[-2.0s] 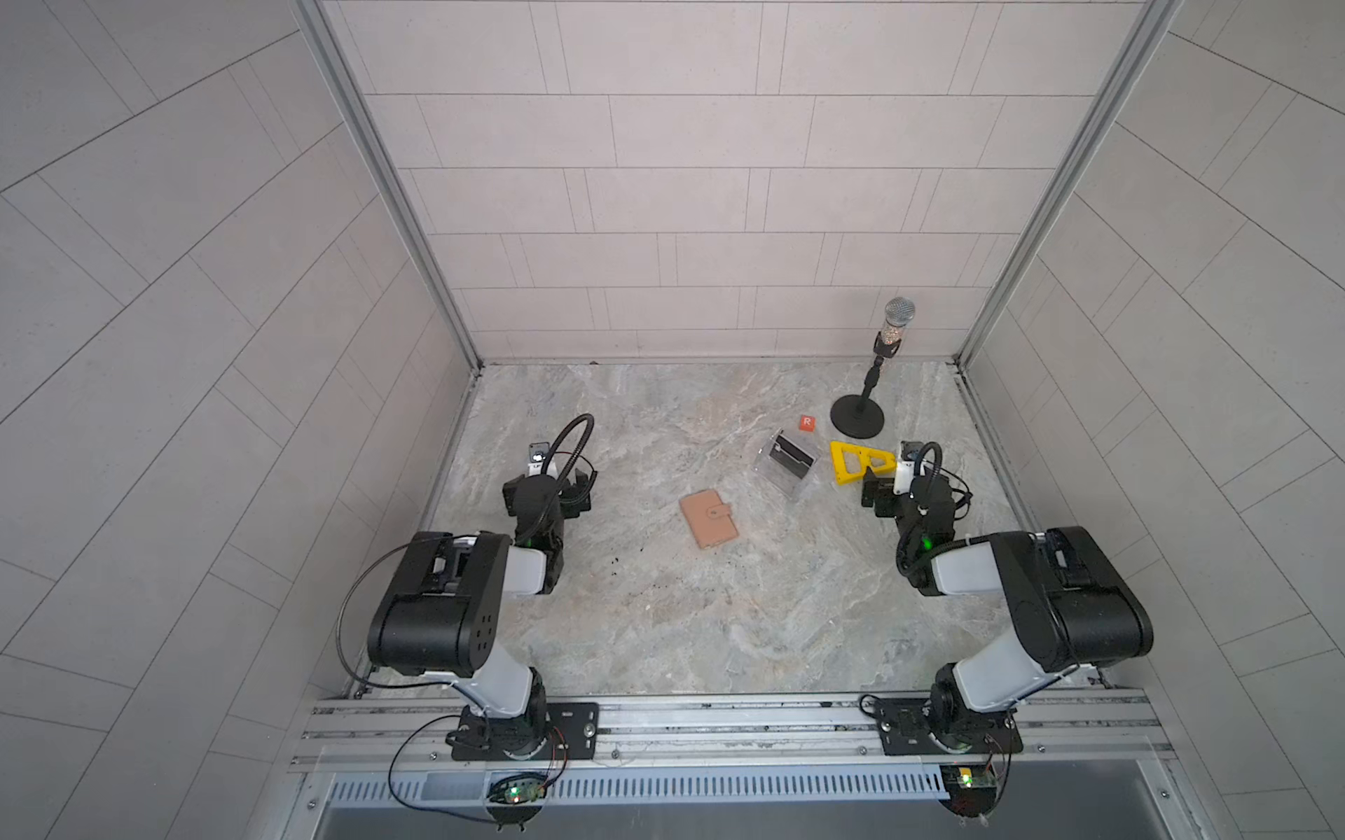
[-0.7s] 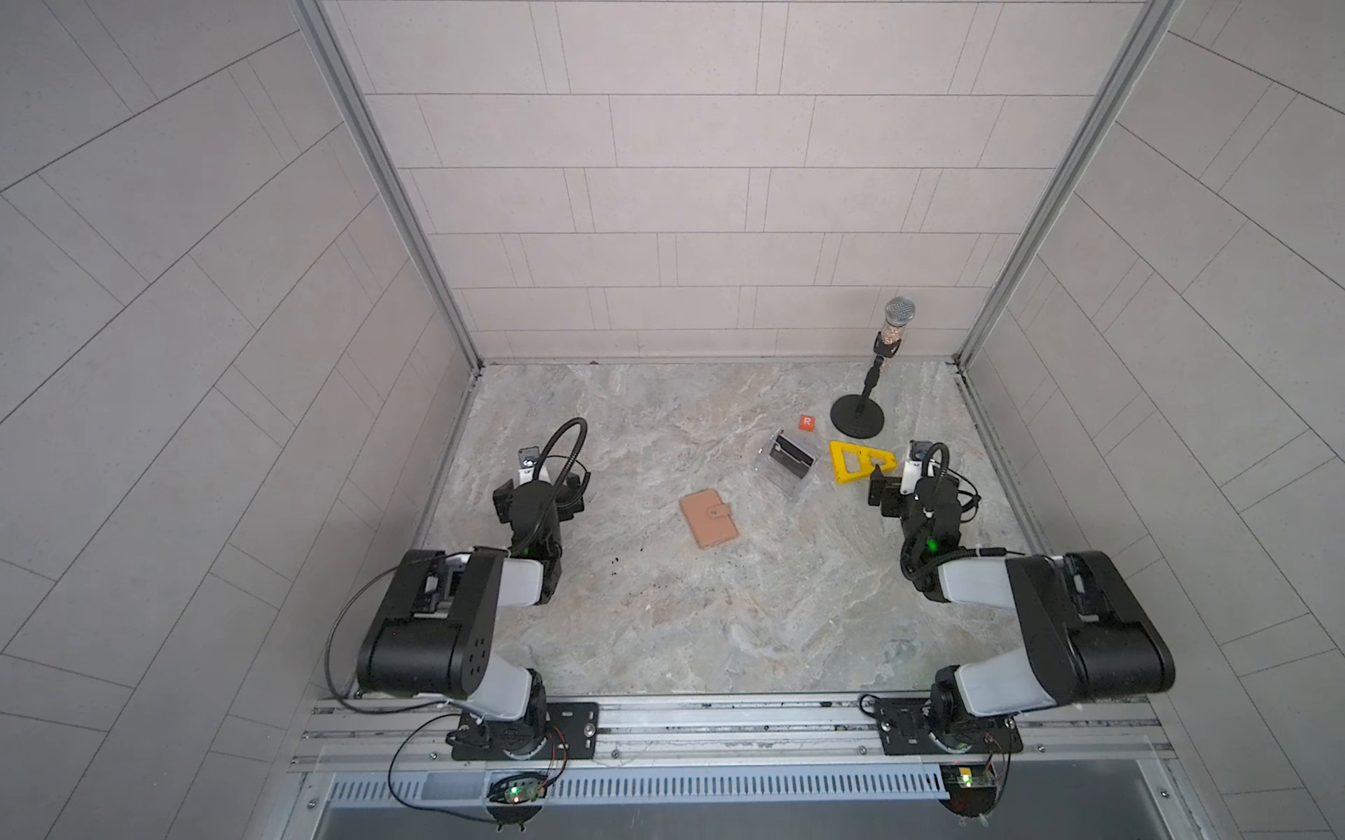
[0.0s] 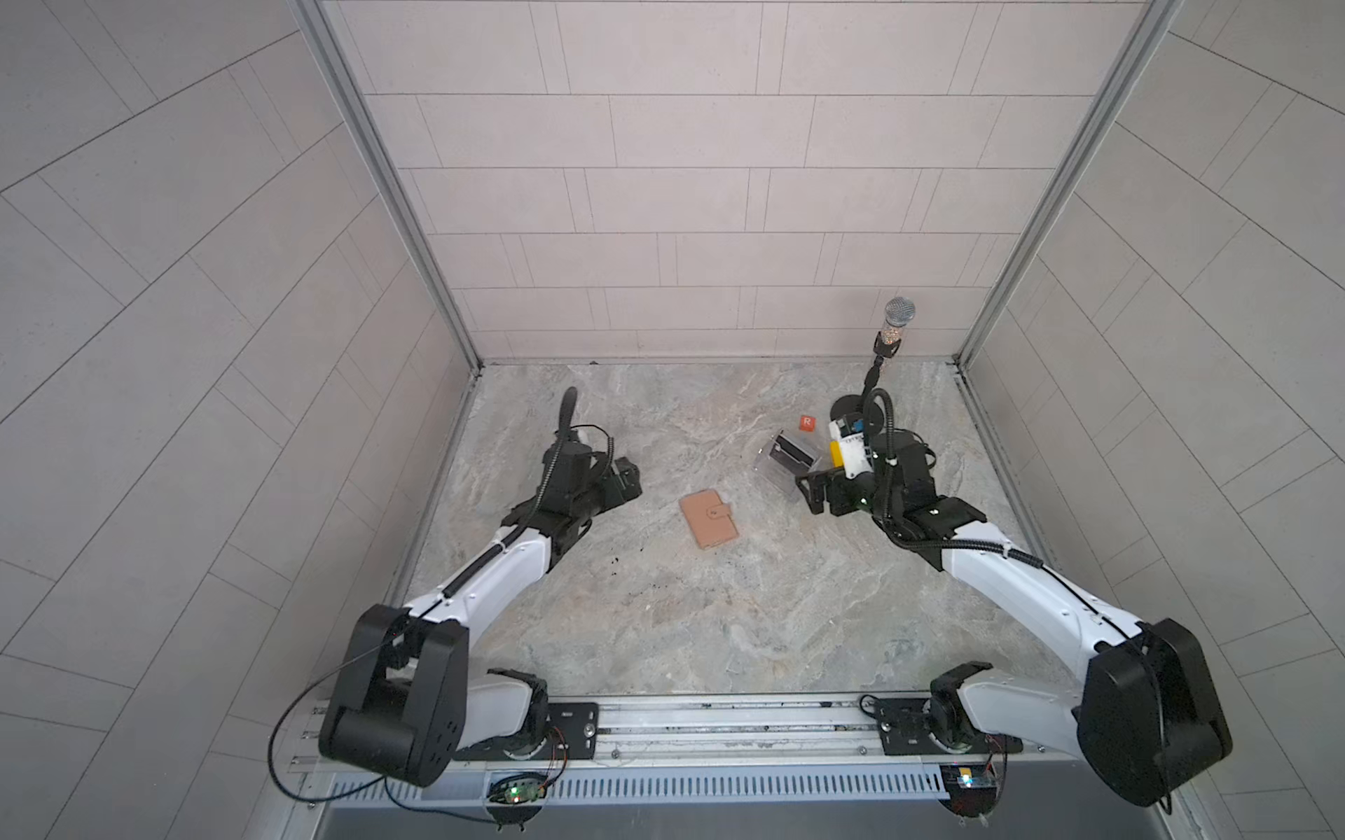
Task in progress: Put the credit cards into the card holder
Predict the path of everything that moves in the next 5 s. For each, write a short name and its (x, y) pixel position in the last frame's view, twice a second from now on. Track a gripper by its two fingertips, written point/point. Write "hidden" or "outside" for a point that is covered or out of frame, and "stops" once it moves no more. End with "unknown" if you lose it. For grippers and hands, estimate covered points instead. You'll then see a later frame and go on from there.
tan leather card holder: (708, 519) (708, 519) (712, 519) (717, 519) (717, 521) (717, 521) (721, 524) (725, 531) (724, 540) (727, 550) (727, 550)
left gripper: (637, 491)/(631, 466) (685, 514)/(679, 498) (701, 509)/(695, 501) (706, 511)/(700, 504) (704, 512)/(700, 506) (704, 512)/(700, 506) (705, 515)/(701, 509) (708, 522)/(704, 516) (708, 531)/(705, 525) (714, 540)/(712, 533) (714, 540)/(712, 533)
right gripper: (813, 510)/(799, 481) (750, 546)/(729, 523) (730, 527)/(714, 511) (726, 528)/(714, 513) (723, 531)/(710, 514) (720, 536)/(705, 516) (724, 541)/(709, 519) (738, 544)/(723, 519) (760, 548)/(746, 520) (778, 556)/(769, 529) (778, 554)/(769, 527)

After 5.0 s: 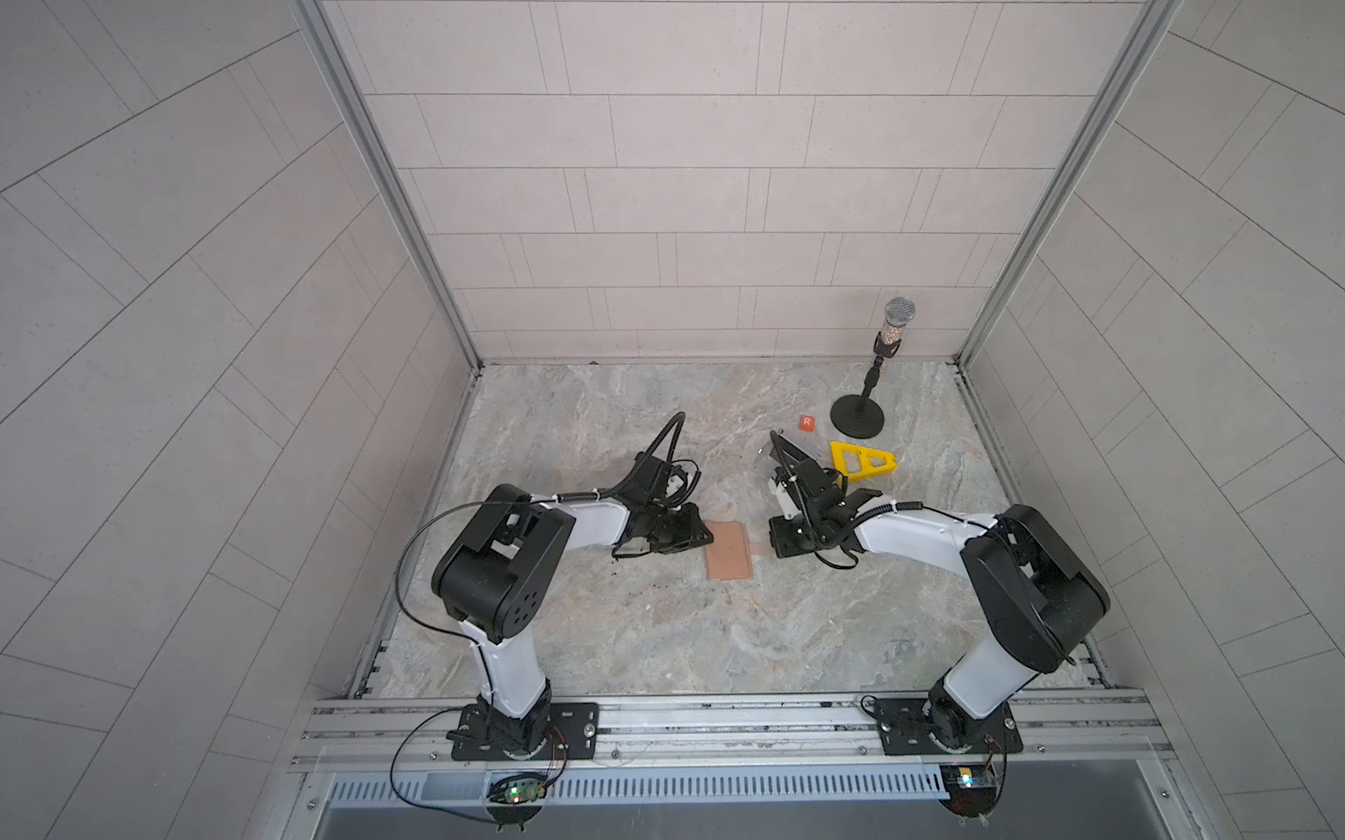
tan leather card holder: (727, 550) (727, 550) (727, 550) (734, 538) (735, 522) (726, 532) (722, 543) (730, 537) (744, 533) (752, 532) (757, 535)
right gripper: (778, 554)/(769, 527) (782, 550)/(776, 525) (775, 552)/(770, 537) (773, 534)/(769, 526) (761, 520)/(757, 514) (731, 528)/(727, 522) (752, 530)/(748, 524) (770, 526)/(766, 518) (790, 532)/(786, 524) (805, 536)/(801, 528) (807, 539)/(803, 530)

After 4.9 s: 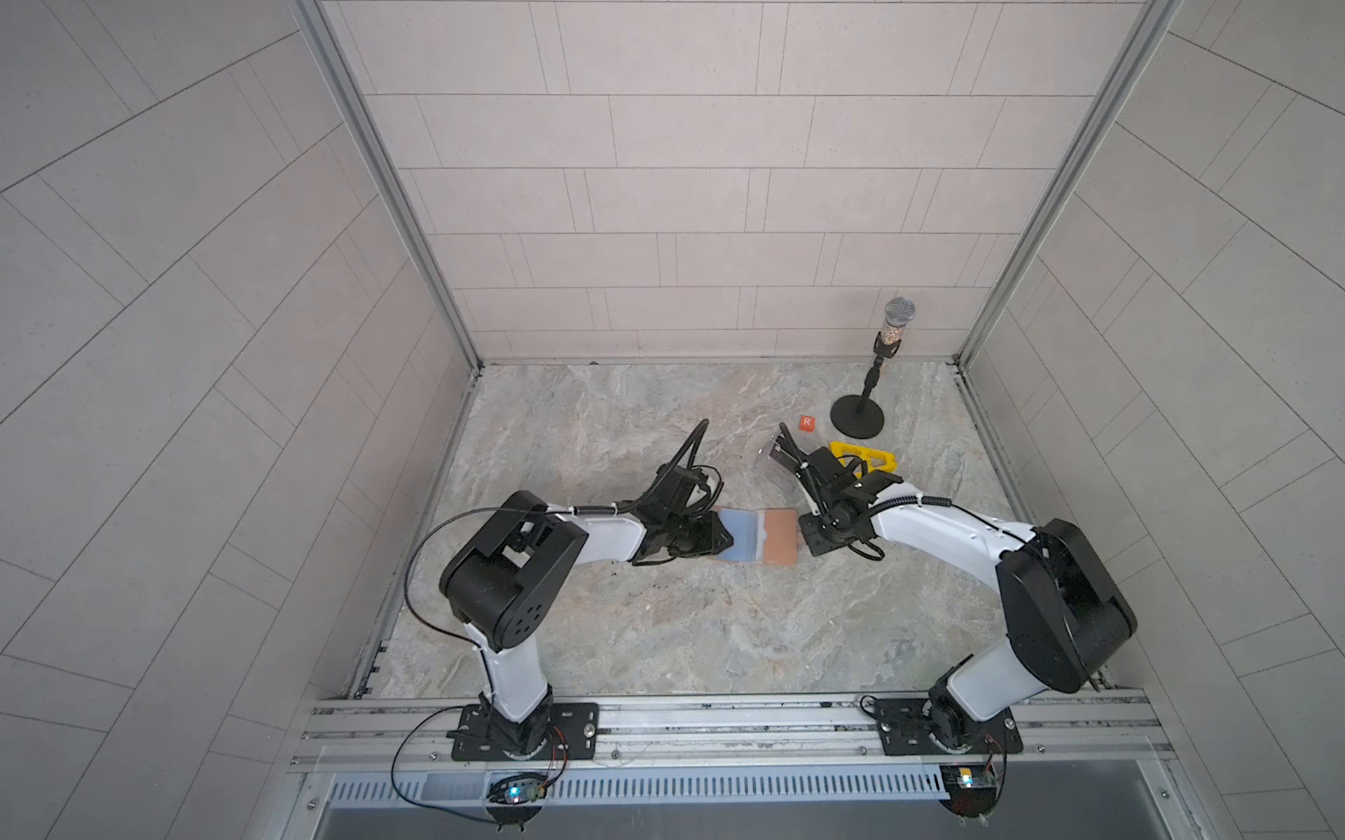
left gripper: (733, 544)/(731, 538) (735, 539)/(732, 533) (737, 531)/(735, 525) (746, 509)/(743, 502) (755, 488)/(752, 480) (759, 472)/(757, 464) (748, 464)/(744, 456) (750, 468)/(746, 460) (753, 467)/(750, 461) (755, 461)/(751, 455) (759, 458)/(754, 450)
right gripper: (807, 540)/(803, 531) (809, 539)/(804, 524) (811, 533)/(804, 513) (809, 507)/(801, 486) (808, 481)/(798, 459) (803, 451)/(790, 430) (794, 458)/(780, 439) (797, 456)/(784, 437) (796, 453)/(786, 437) (782, 460)/(775, 446) (776, 461)/(771, 447)

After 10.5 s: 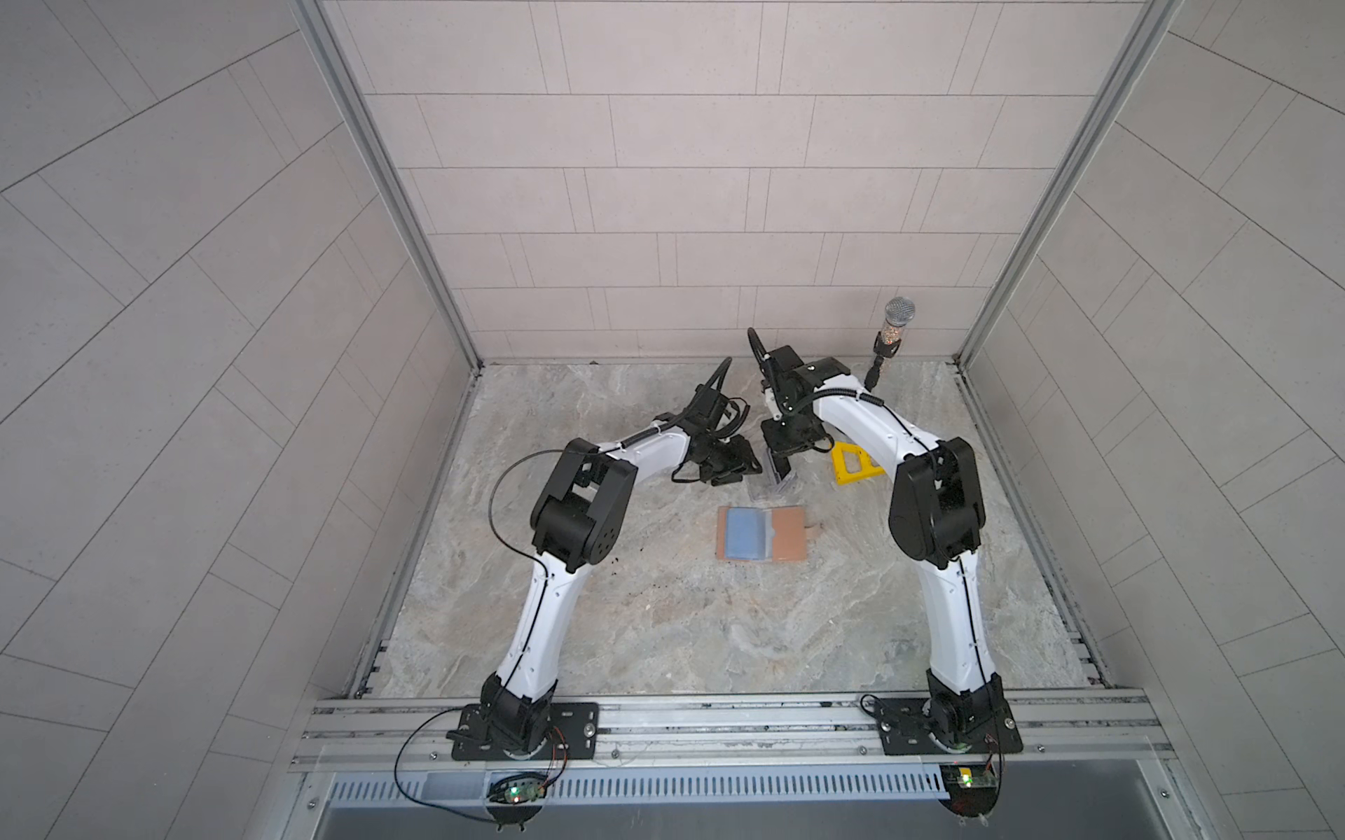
black credit card: (778, 462) (778, 460) (787, 449) (803, 441) (803, 478) (798, 511) (790, 520) (782, 529) (775, 532) stops
left gripper: (763, 472)/(759, 464) (763, 472)/(759, 464) (763, 472)/(759, 464) (764, 464)/(755, 453) (742, 493)/(736, 484) (731, 513)/(727, 505) (734, 524)/(729, 515) (737, 531)/(730, 523) stops
right gripper: (773, 451)/(769, 445) (773, 450)/(769, 443) (784, 438)/(780, 432) (808, 431)/(804, 424) (813, 470)/(809, 464) (811, 505)/(806, 498) (803, 514)/(799, 508) (795, 523)/(791, 516) (787, 526)/(785, 520) stops

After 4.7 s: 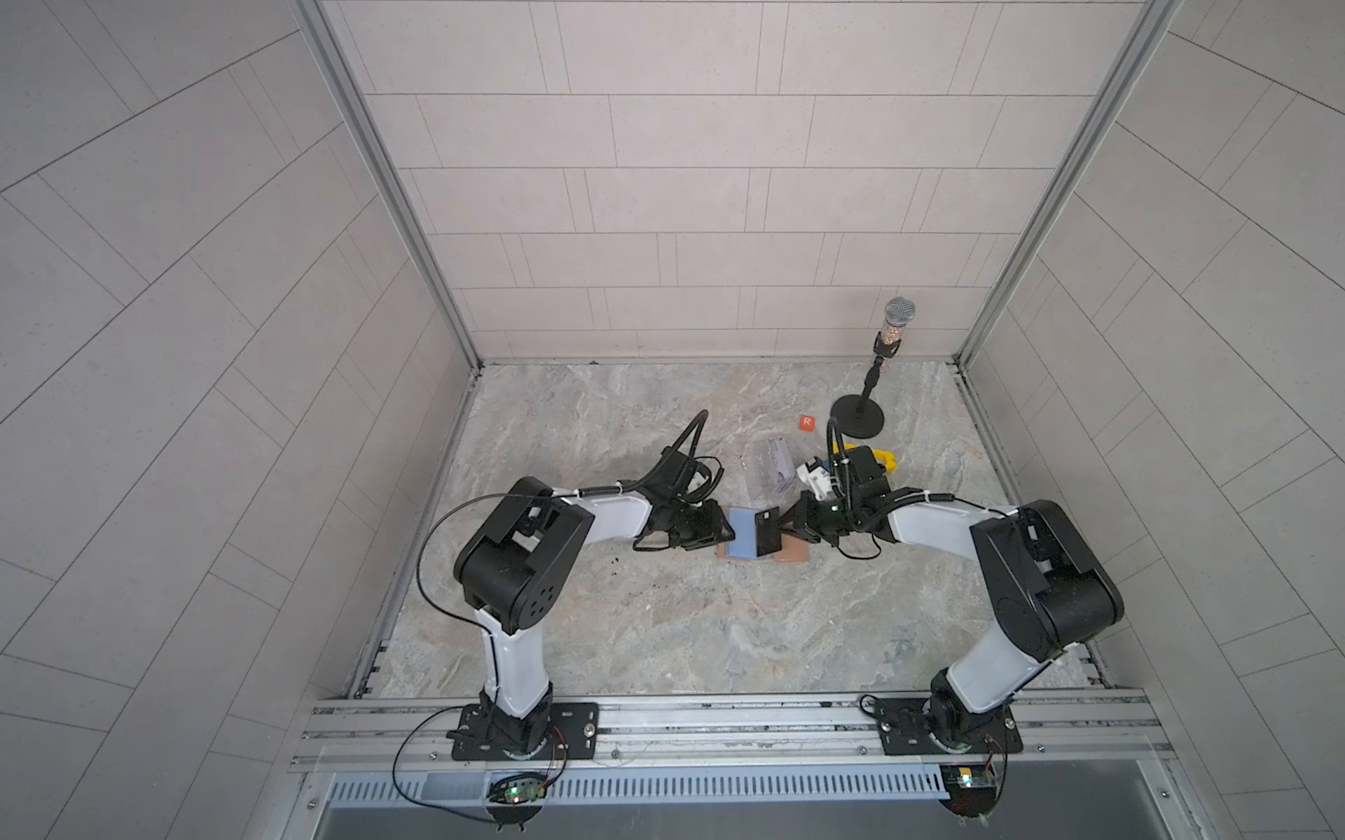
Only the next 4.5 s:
left gripper: (736, 538)/(731, 529) (736, 539)/(731, 530) (736, 540)/(731, 531) (736, 540)/(731, 531) (736, 540)/(731, 532) (736, 542)/(731, 533) (736, 547)/(732, 538) (739, 561)/(733, 553) stops

